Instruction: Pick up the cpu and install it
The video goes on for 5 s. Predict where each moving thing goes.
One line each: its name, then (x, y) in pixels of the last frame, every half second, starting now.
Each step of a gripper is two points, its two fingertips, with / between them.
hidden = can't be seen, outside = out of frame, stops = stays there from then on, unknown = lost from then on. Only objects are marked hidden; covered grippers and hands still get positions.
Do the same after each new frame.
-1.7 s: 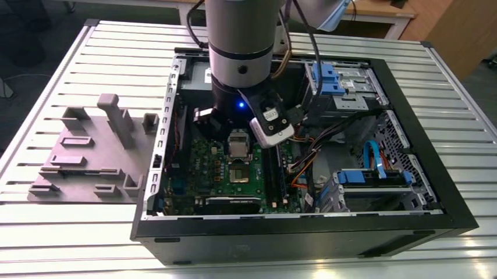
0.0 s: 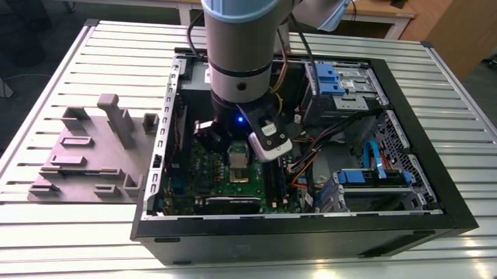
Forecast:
square silver CPU: (238, 160) (238, 162) (239, 164) (240, 166) (241, 167) (241, 168) stops
gripper: (252, 164)/(231, 165) (252, 166)/(231, 167) (253, 168)/(233, 168) (254, 169)/(234, 169) (254, 171)/(235, 171) stops

